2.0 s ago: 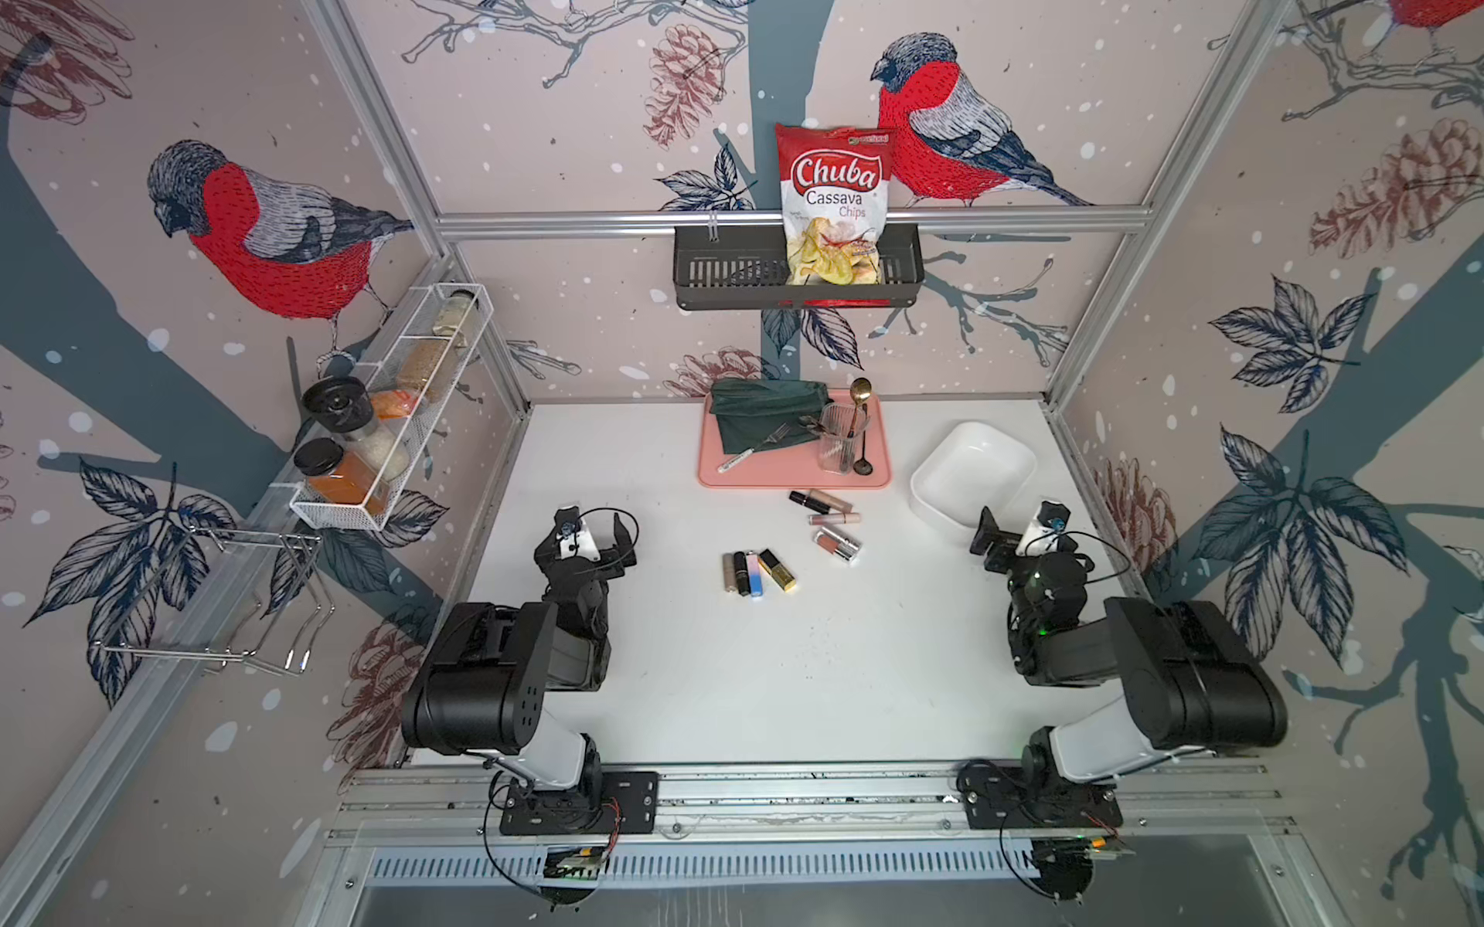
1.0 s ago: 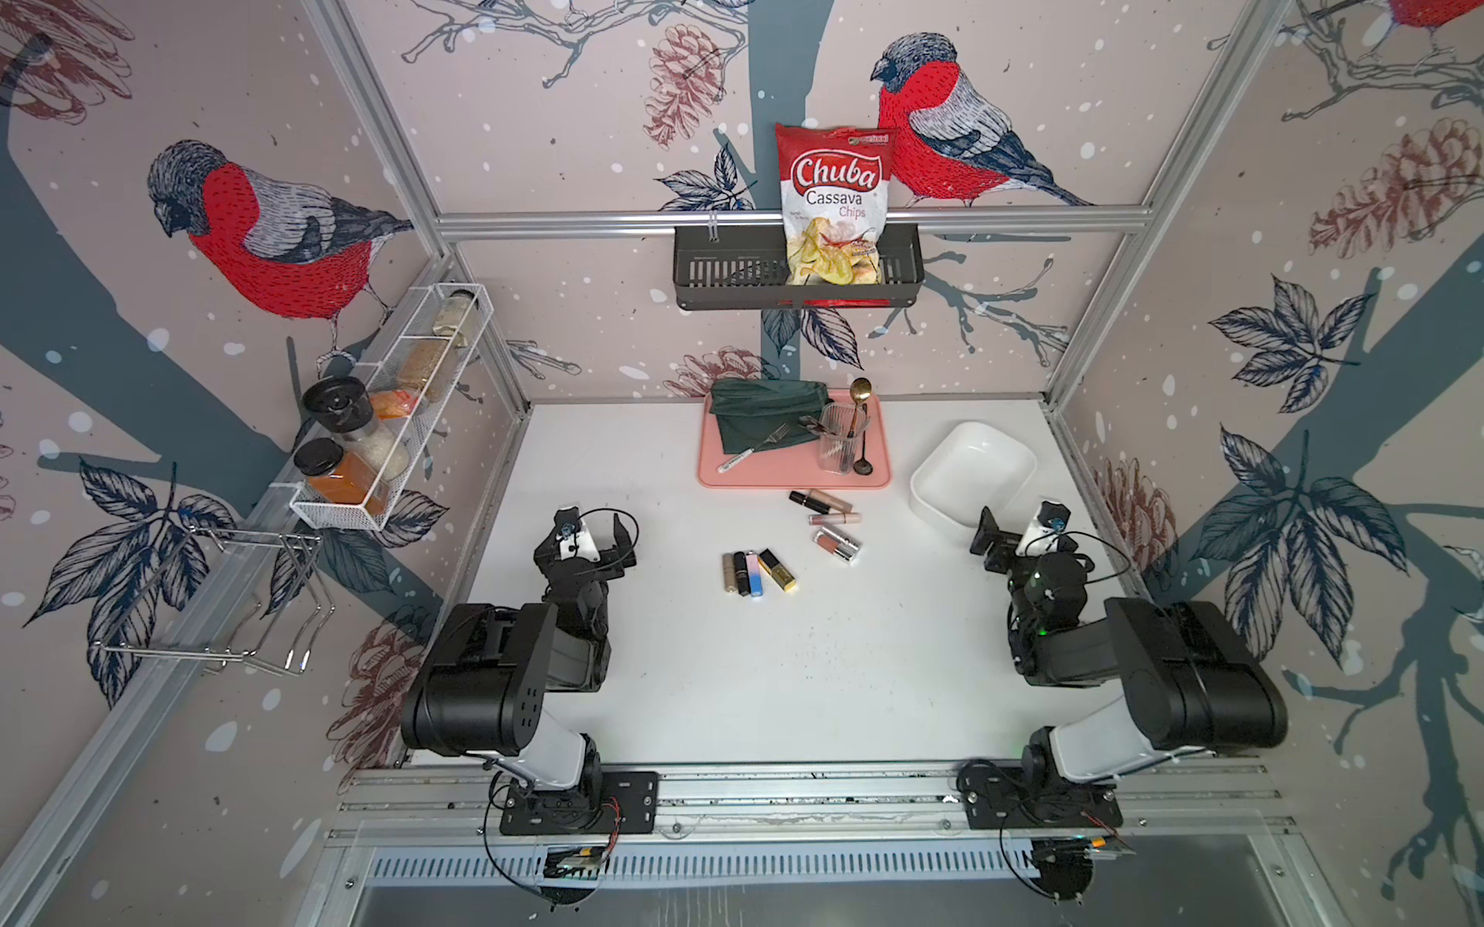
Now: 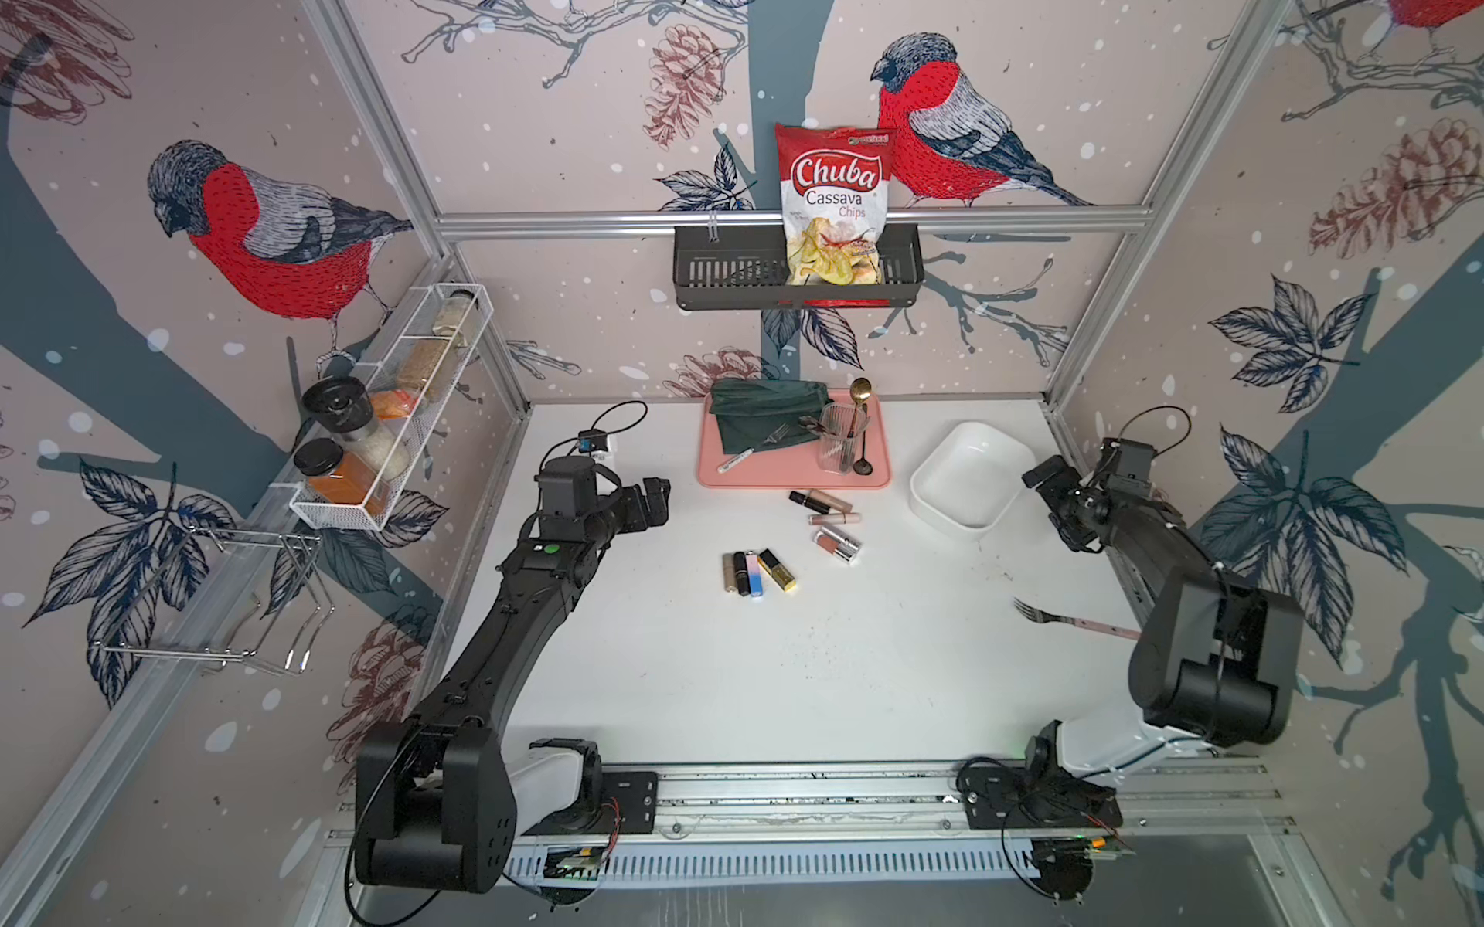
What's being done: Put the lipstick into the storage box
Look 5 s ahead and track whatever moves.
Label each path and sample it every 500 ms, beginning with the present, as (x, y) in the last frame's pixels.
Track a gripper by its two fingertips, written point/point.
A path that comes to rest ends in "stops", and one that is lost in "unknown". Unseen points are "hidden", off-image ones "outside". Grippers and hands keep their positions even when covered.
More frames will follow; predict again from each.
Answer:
white storage box: (972, 475) (972, 475) (972, 475) (975, 474) (984, 471) (1001, 414) (900, 360) (753, 419) (658, 503) (617, 552) (612, 563)
robot's left gripper: (616, 492)/(668, 485) (622, 507)/(673, 504) (622, 508)/(673, 505) (623, 510)/(674, 506) (623, 511)/(674, 507) (629, 510)/(679, 507) (606, 498)/(661, 499) (528, 500)/(593, 486) (519, 517)/(585, 498) (515, 530)/(583, 513) (524, 535)/(592, 520)
robot's right gripper: (1025, 475)/(1056, 520) (987, 482)/(1025, 516) (993, 503)/(1017, 521) (1003, 512)/(1011, 518) (1016, 509)/(1019, 511) (1029, 452)/(1032, 455) (950, 377)/(954, 378) (757, 450)/(761, 450) (679, 533)/(683, 532) (645, 561)/(649, 561) (635, 567)/(663, 568)

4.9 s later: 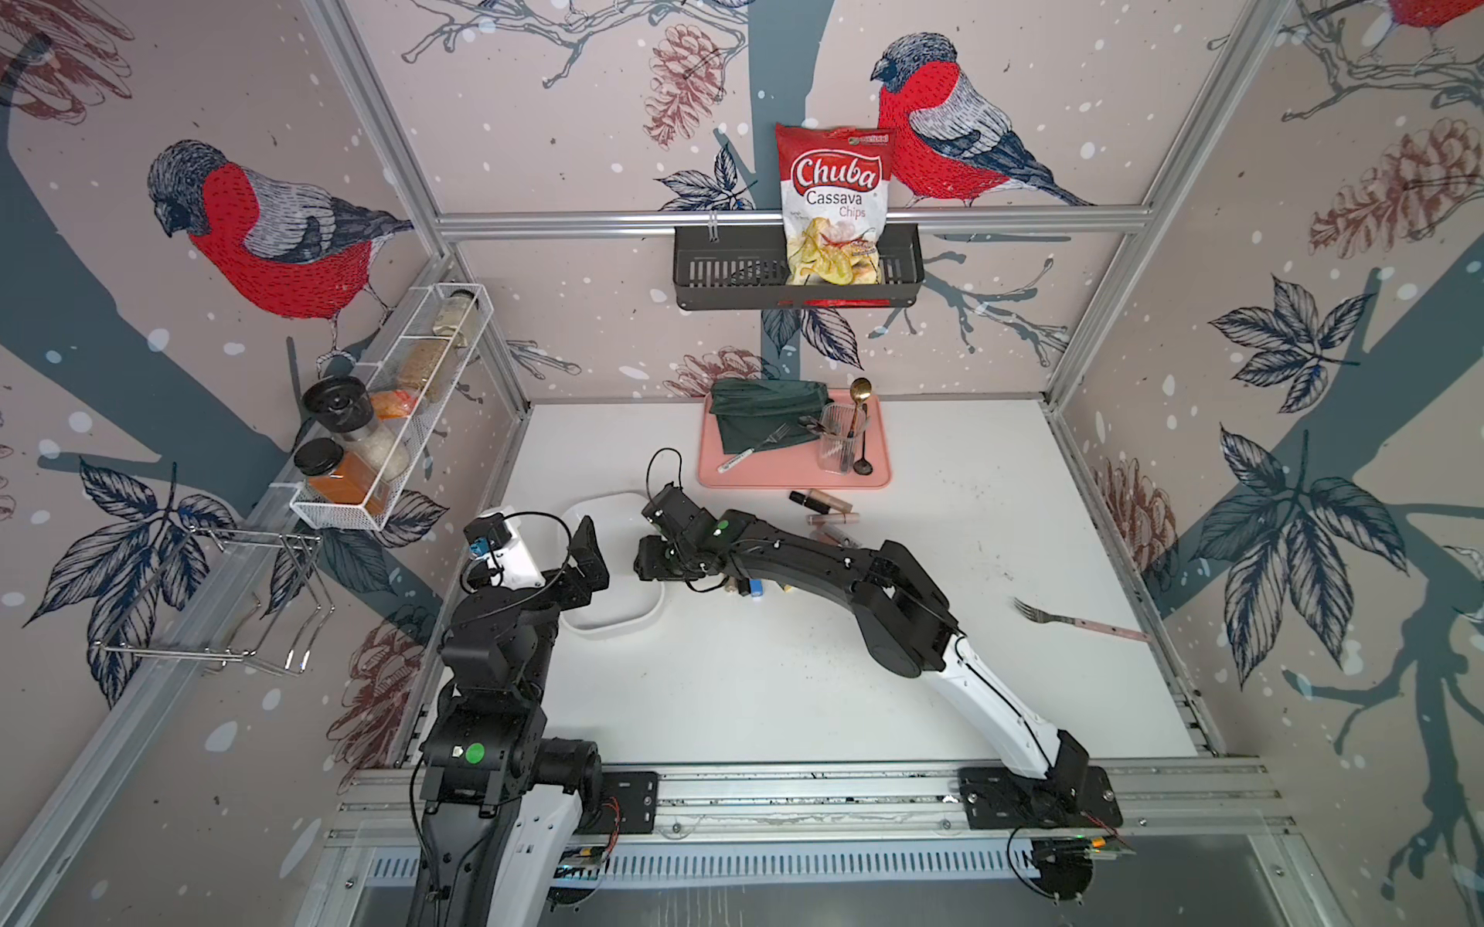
robot's left gripper: (520, 536)/(588, 519) (558, 526)/(622, 521) (678, 522)/(725, 535) (683, 534)/(730, 546) (673, 530)/(722, 541) stops
robot's right gripper: (633, 567)/(660, 567) (688, 529)/(720, 530) (833, 533)/(869, 533) (803, 576)/(836, 566) (795, 569)/(825, 561) (832, 557)/(863, 553) (828, 562)/(856, 558) (821, 564)/(847, 559) (822, 557)/(852, 552) (807, 563)/(835, 556) (817, 554)/(830, 551)

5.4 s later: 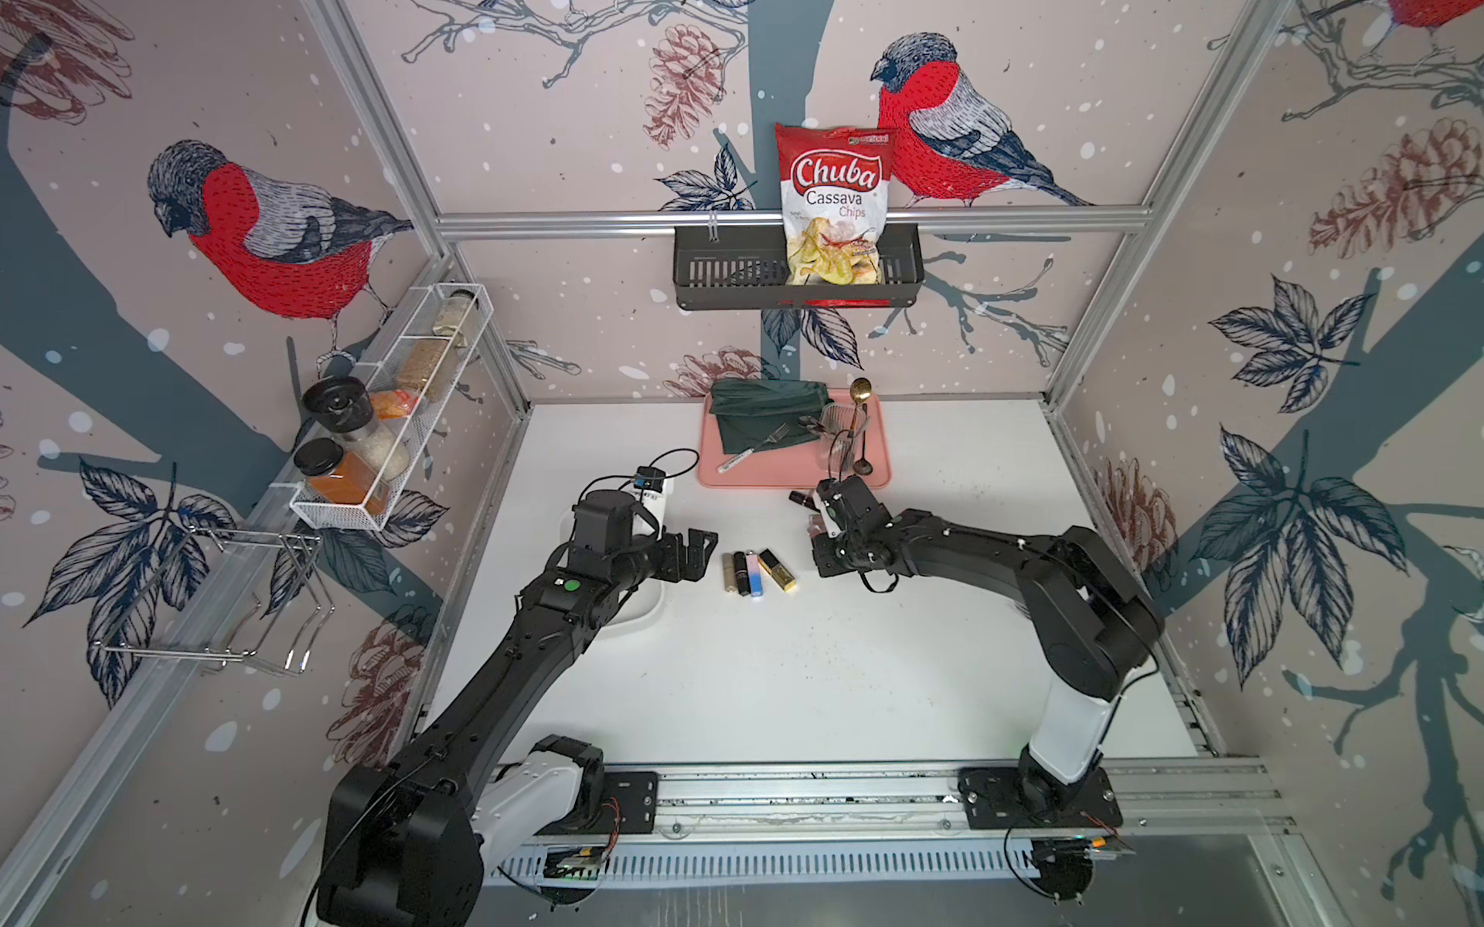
coral lipstick with silver cap: (826, 540) (788, 549) (758, 552) (749, 549) (749, 549) (749, 549) (674, 548) (613, 550) (619, 554) (637, 551) (647, 547)
robot's left gripper: (666, 529)/(715, 537) (713, 526)/(743, 530) (737, 519)/(764, 521) (746, 523)/(762, 523) (758, 524)/(764, 523) (755, 522)/(764, 521) (657, 499)/(669, 495) (605, 537)/(617, 532) (610, 544)/(621, 539) (623, 541)/(640, 532) (628, 522)/(651, 509)
robot's right gripper: (815, 556)/(828, 553) (787, 546)/(795, 543) (755, 556)/(762, 551) (749, 557)/(756, 551) (749, 552)/(757, 545) (755, 546)/(782, 529) (835, 517)/(868, 509) (825, 536)/(857, 527) (813, 546)/(846, 536) stops

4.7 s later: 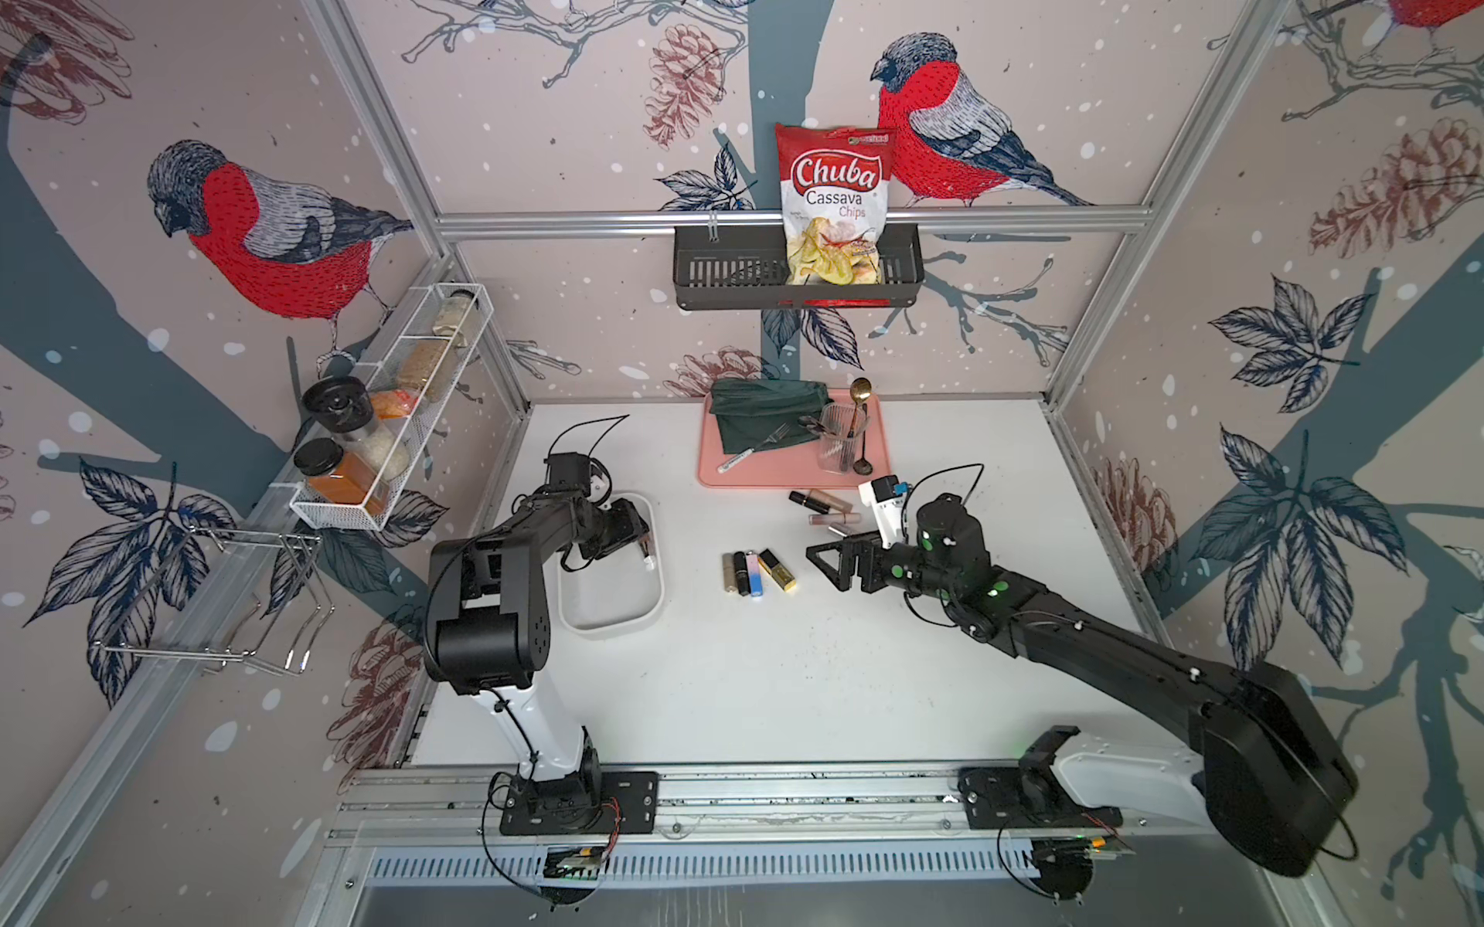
silver lipstick tube: (846, 535) (846, 535) (846, 535) (846, 535) hidden hidden hidden hidden hidden (812, 531) (800, 531)
robot's left gripper: (625, 540)/(647, 528) (628, 502)/(651, 490) (678, 473)/(698, 473) (709, 481)/(729, 487) (709, 479)/(730, 485) (708, 482)/(729, 486) (707, 483)/(729, 486) (706, 485)/(728, 488) (706, 487)/(728, 489) (749, 502)/(768, 505) (782, 521)/(805, 520)
robot's right gripper: (809, 552)/(844, 542) (842, 536)/(885, 534) (866, 529)/(911, 537) (835, 540)/(881, 540) (827, 544)/(870, 536) (828, 546)/(860, 538) (829, 549)/(853, 543) (830, 557)/(847, 552) (830, 559)/(842, 556) (810, 541)/(818, 539) (791, 540)/(798, 537)

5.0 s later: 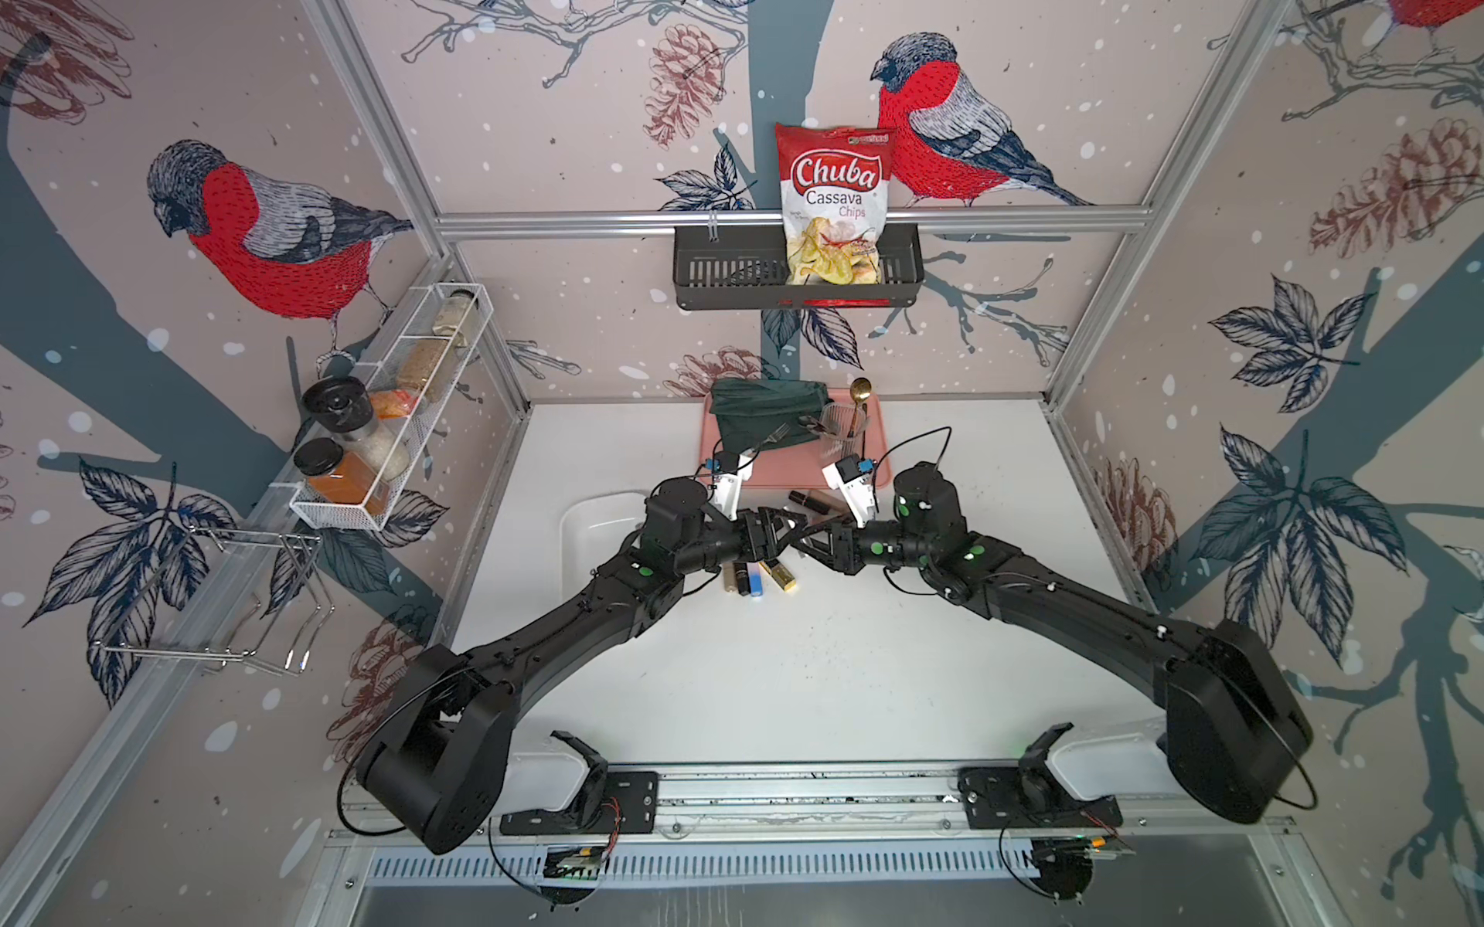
silver lipstick tube: (800, 531) (793, 531) (790, 531) (773, 527) (697, 516) (624, 533) (624, 549) (624, 552) (628, 549) (632, 547) hidden
robot's left gripper: (782, 521)/(805, 520) (789, 517)/(802, 514) (799, 519)/(808, 517) (798, 518)/(806, 516) (669, 486)/(680, 482) (618, 517)/(631, 513) (617, 536)/(629, 532) (617, 541)/(632, 536) (617, 534)/(638, 526) (638, 498)/(657, 492) (700, 526)/(724, 532)
robot's right gripper: (791, 540)/(798, 536) (791, 544)/(798, 540) (790, 543)/(797, 539) (788, 545)/(809, 534) (843, 521)/(873, 512) (825, 534)/(859, 527) (802, 547)/(839, 539) (802, 546)/(840, 538) (810, 541)/(851, 533) (846, 513)/(892, 514) (836, 516)/(881, 518)

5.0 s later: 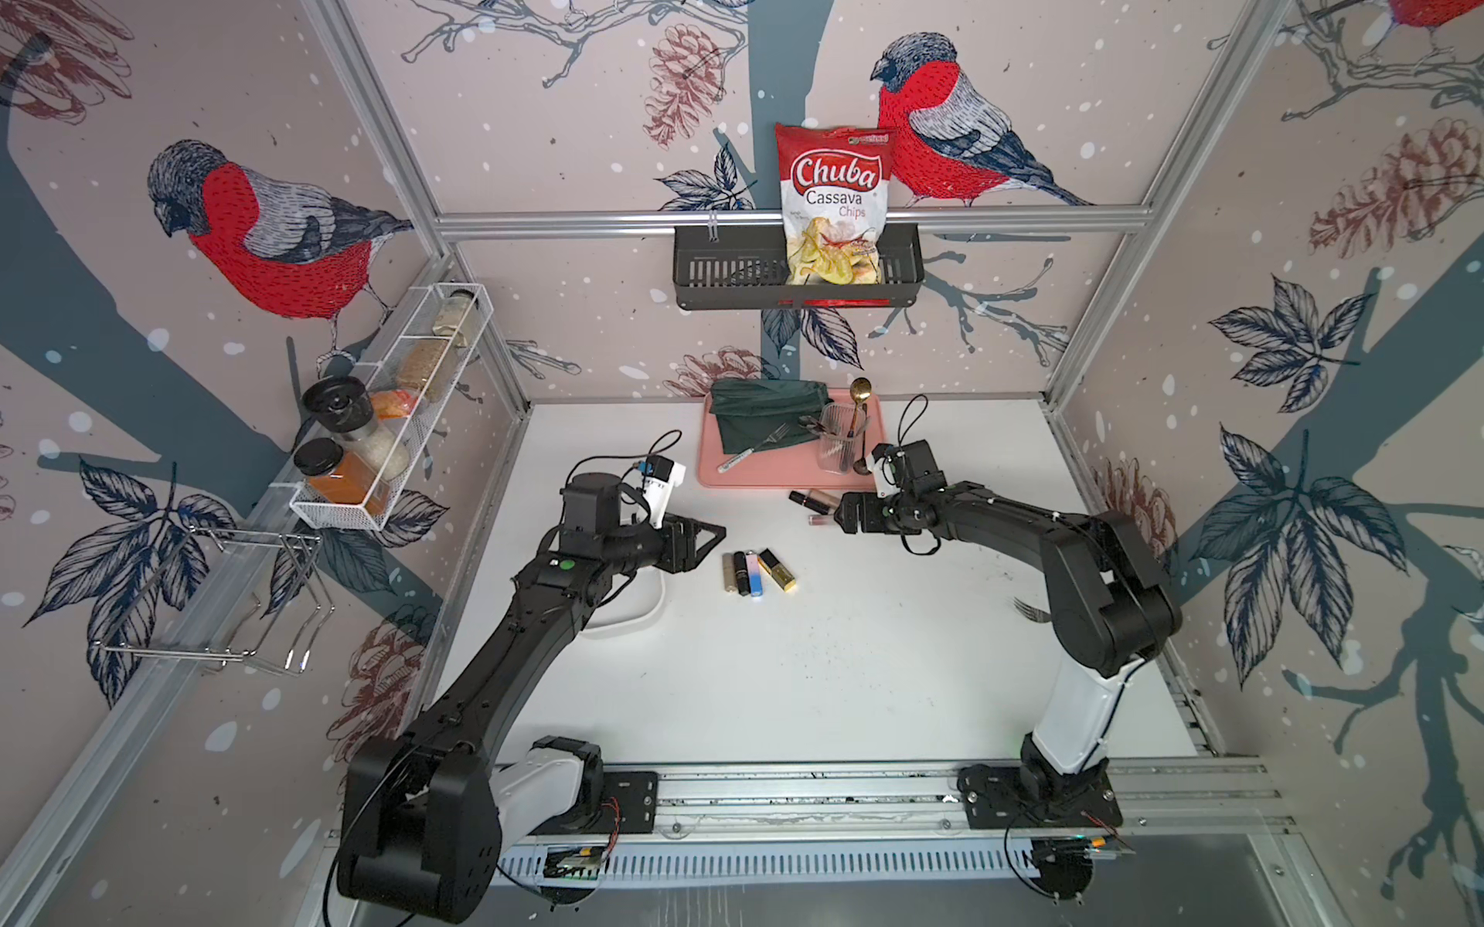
pink lip gloss tube: (828, 519) (828, 519) hidden hidden (819, 521) (814, 524) hidden (814, 524) (839, 496) (791, 512) (756, 519)
robot's left gripper: (701, 526)/(724, 532) (698, 533)/(723, 540) (697, 533)/(722, 540) (695, 533)/(721, 540) (695, 534)/(721, 541) (695, 535)/(721, 541) (695, 536)/(721, 543) (694, 537)/(721, 543) (703, 535)/(727, 540) (737, 517)/(757, 521) (735, 509)/(756, 510)
robot's right gripper: (836, 516)/(881, 518) (826, 506)/(868, 507) (811, 522)/(851, 520) (798, 539)/(842, 531) (808, 536)/(841, 527) (812, 541)/(837, 533) (820, 541)/(831, 537) (815, 543)/(825, 539) (838, 508)/(847, 508) (795, 528)/(800, 527) (761, 536)/(765, 535)

